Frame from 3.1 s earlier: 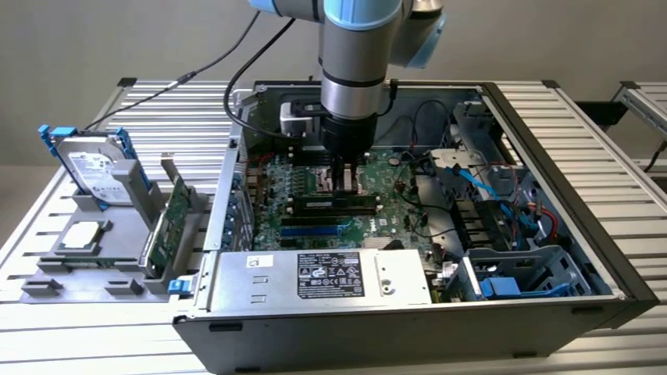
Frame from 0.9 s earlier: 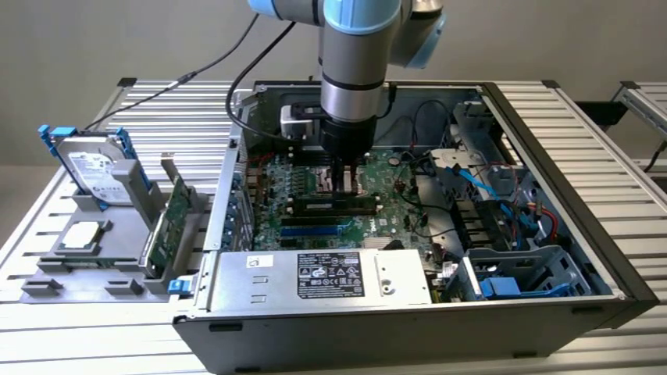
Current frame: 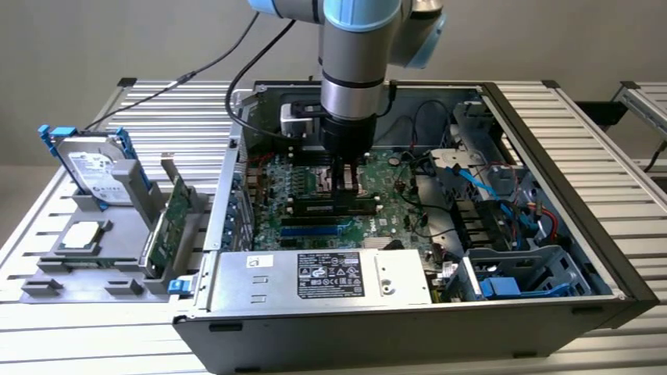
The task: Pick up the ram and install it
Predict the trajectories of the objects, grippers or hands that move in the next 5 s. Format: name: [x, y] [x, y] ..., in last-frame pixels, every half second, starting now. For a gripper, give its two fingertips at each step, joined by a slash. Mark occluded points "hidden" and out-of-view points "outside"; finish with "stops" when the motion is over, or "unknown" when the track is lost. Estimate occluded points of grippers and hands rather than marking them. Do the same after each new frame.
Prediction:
gripper: [337, 196]/[339, 211] [338, 188]/[340, 204] [338, 182]/[340, 198] [338, 186]/[340, 195] [339, 190]/[339, 191] [339, 190]/[339, 190] [339, 190]/[339, 190] [339, 190]/[339, 190] [337, 193]/[337, 193] [336, 196]/[336, 197] [336, 198]/[336, 198]

